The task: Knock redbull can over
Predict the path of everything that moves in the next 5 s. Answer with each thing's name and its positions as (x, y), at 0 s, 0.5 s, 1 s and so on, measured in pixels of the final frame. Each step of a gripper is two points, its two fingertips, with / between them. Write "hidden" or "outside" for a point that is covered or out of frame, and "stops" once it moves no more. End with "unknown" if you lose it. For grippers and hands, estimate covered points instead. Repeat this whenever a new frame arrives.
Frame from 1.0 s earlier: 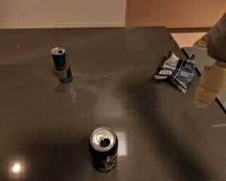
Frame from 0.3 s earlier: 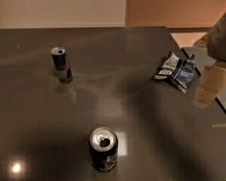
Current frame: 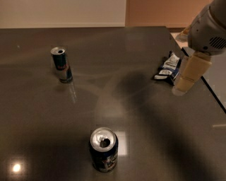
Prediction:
robot gripper: (178, 93)/(177, 39) (154, 81)/(158, 32) (133, 74)/(143, 29) (113, 72)/(127, 30) (93, 70)/(112, 31) (79, 69)/(99, 32) (67, 69)/(88, 34) (59, 70)/(80, 36) (53, 70)/(73, 37) (52, 70)/(71, 40) (50, 67)/(64, 46)

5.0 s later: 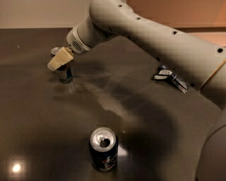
Red Bull can: (62, 65) (63, 65) (66, 63) (81, 65) (95, 67) (106, 70) (110, 75) (113, 78) (112, 81) (112, 83) (112, 84)
robot gripper: (50, 67)/(64, 46) (54, 61)/(59, 53) (58, 57)/(61, 51) (71, 60)/(74, 53) (84, 63)/(87, 55) (95, 67)/(97, 58) (101, 74)/(101, 63) (104, 79)/(104, 68) (103, 83)/(102, 72) (103, 86)/(101, 75) (102, 88)/(101, 77)

